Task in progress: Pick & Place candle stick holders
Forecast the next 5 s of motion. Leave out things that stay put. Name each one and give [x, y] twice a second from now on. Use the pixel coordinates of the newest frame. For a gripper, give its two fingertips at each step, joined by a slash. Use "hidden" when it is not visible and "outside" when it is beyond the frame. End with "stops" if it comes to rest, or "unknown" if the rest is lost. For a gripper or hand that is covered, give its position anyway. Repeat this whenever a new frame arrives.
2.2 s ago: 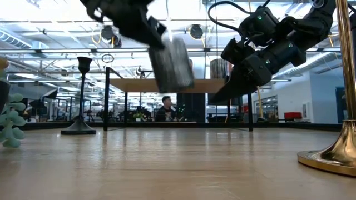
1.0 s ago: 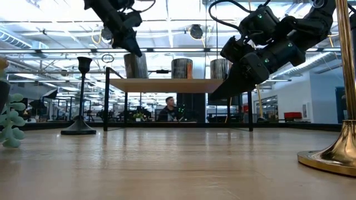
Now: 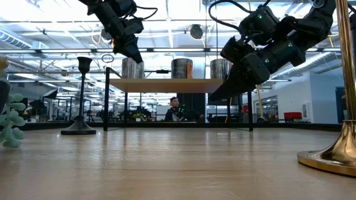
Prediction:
robot's left gripper: [140, 62]/[142, 61] [143, 39]/[143, 37] [114, 33]/[113, 30] [84, 52]/[83, 50] [86, 65]/[85, 63] [74, 80]/[75, 79] [70, 93]/[69, 92] [80, 108]/[80, 107] [73, 108]/[73, 106] [72, 97]/[72, 96] [84, 100]/[84, 99]
robot's right gripper: [211, 100]/[210, 101] [211, 100]/[210, 101] [211, 100]/[210, 101] [211, 100]/[210, 101] [211, 100]/[210, 100] [209, 98]/[208, 98] [205, 91]/[204, 91] [203, 78]/[200, 78] stops

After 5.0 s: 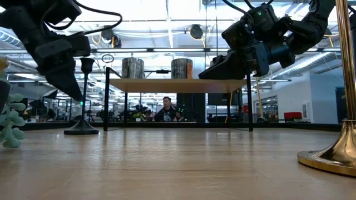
black candlestick holder: [85, 98] [87, 98] [87, 98] [112, 66] [131, 23] [137, 43] [136, 53] stops
robot's left gripper: [84, 100]/[84, 99] [85, 103]/[85, 102] [95, 96]/[95, 96] [117, 69]/[118, 68] [135, 20]/[135, 19] [140, 43]/[140, 43] [139, 54]/[140, 53] [139, 54]/[141, 53] [138, 54]/[142, 52] [138, 50]/[142, 48] [131, 39]/[135, 36]

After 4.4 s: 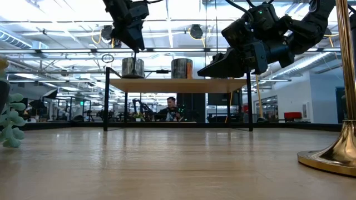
gold candlestick holder: [349, 78] [349, 78] [349, 78] [349, 78] [349, 78] [349, 78] [349, 78] [348, 78] [352, 60] [201, 14] [215, 38]
robot's left gripper: [139, 52]/[143, 49] [132, 43]/[136, 40] [125, 24]/[128, 19] [95, 17]/[95, 11] [97, 36]/[96, 33] [100, 37]/[99, 34] [100, 37]/[99, 34] [103, 35]/[100, 34] [110, 30]/[108, 29] [117, 22]/[117, 19] [118, 20]/[118, 17]
robot's right gripper: [201, 74]/[199, 75] [201, 74]/[199, 75] [202, 76]/[200, 76] [208, 79]/[202, 80] [287, 70]/[271, 78] outside/[298, 14] outside outside outside outside [207, 17]/[207, 17]

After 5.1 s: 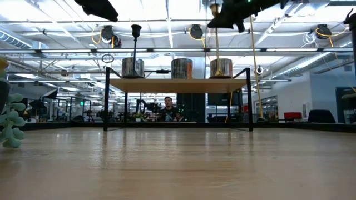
robot's left gripper: [118, 21]/[118, 17] [117, 22]/[117, 18] [113, 26]/[113, 22] [94, 32]/[93, 28] [44, 39]/[40, 31] [9, 32]/outside outside outside outside outside outside
robot's right gripper: [210, 23]/[210, 23] [214, 31]/[215, 31] [217, 34]/[220, 36] [239, 40]/[242, 44] [227, 34]/[227, 41] [232, 34]/[229, 42] [231, 28]/[227, 36] [227, 17]/[223, 25] [222, 20]/[218, 26] stops

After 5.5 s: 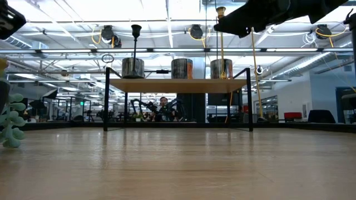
gold candlestick holder: hidden hidden hidden hidden hidden [62, 34] [141, 26] [170, 27] [175, 35] [177, 40] [177, 41]
potted trailing succulent: [6, 106] [6, 106] [6, 106] [6, 106] [9, 106] [21, 110] [19, 112] stops
robot's left gripper: outside outside outside outside outside outside outside outside [183, 14]/[184, 12] [180, 23]/[182, 21] [179, 25]/[183, 22]
robot's right gripper: [220, 22]/[216, 27] [220, 21]/[216, 27] [220, 21]/[216, 27] [219, 19]/[215, 24] [219, 18]/[215, 24] [218, 17]/[215, 23] [218, 17]/[215, 23] [222, 30]/[218, 35] [234, 47]/[230, 50] stops

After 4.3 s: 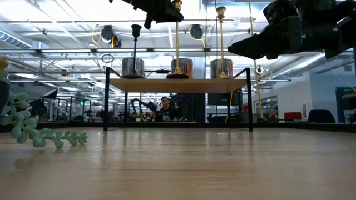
robot's left gripper: [182, 19]/[183, 17] [180, 25]/[183, 22] [177, 30]/[182, 26] [164, 16]/[168, 11] outside [96, 14]/[90, 8] [99, 45]/[94, 41] [99, 53]/[94, 50] stops
robot's right gripper: [233, 47]/[229, 49] [233, 48]/[229, 51] [233, 49]/[230, 52] [233, 50]/[230, 52] [235, 42]/[231, 45] [254, 42]/[249, 46] [272, 49]/[266, 51] [274, 70]/[269, 69] [287, 74]/[276, 75] [281, 79]/[273, 79] [280, 75]/[275, 83]

